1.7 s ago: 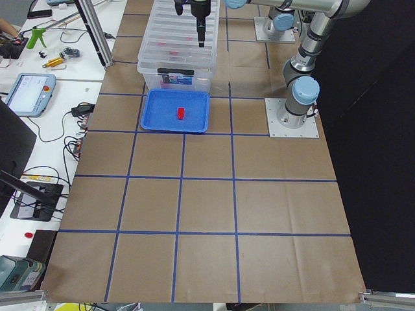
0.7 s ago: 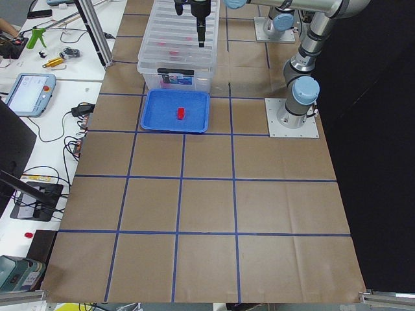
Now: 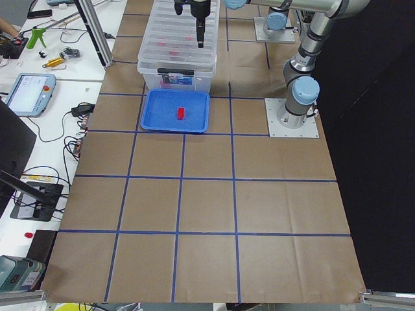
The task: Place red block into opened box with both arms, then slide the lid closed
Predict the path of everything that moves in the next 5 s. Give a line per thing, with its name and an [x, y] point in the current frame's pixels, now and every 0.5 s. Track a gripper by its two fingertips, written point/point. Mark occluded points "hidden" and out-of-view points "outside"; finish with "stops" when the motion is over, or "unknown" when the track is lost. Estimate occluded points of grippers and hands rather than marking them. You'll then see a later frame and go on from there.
red block: [181, 113] [181, 113] [181, 113] [181, 113] [181, 113] [181, 113] [181, 113] [181, 113] [181, 113] [180, 104] [179, 94]
clear ribbed plastic lid: [181, 27] [181, 26] [181, 25] [182, 21] [183, 13] [184, 8] stops
robot's left gripper: [201, 48]/[202, 35] [193, 48]/[202, 36] [191, 50]/[207, 42] [187, 60]/[207, 57] [184, 67]/[205, 64] [177, 78]/[197, 76] [173, 95]/[191, 94] [173, 106]/[189, 106] [175, 111]/[190, 111] [176, 112]/[186, 112] [175, 103]/[182, 104]
robot's right gripper: outside outside [200, 0]/outside outside outside outside outside outside outside outside outside

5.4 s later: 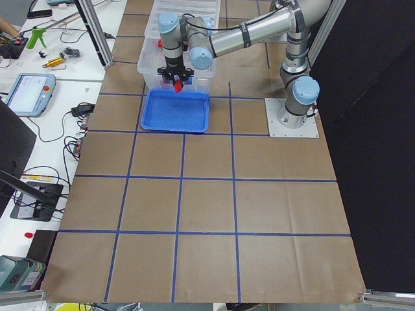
red block: [178, 86] [181, 78] [183, 70] [185, 64] hidden hidden hidden hidden hidden hidden hidden
robot's left gripper: [176, 87]/[183, 88] [179, 63]/[186, 62] [182, 58]/[188, 58] [184, 70]/[190, 70] [185, 76]/[190, 75] [183, 75]/[192, 74] [179, 60]/[193, 58] [183, 43]/[198, 39] [185, 44]/[198, 36] [190, 43]/[195, 31] [193, 40]/[195, 29]

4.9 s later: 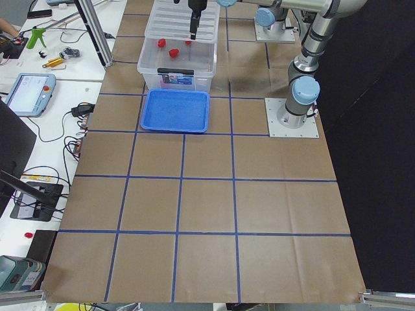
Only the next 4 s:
clear ribbed plastic lid: [184, 6] [184, 11] [183, 15] [182, 21] [181, 25] stops

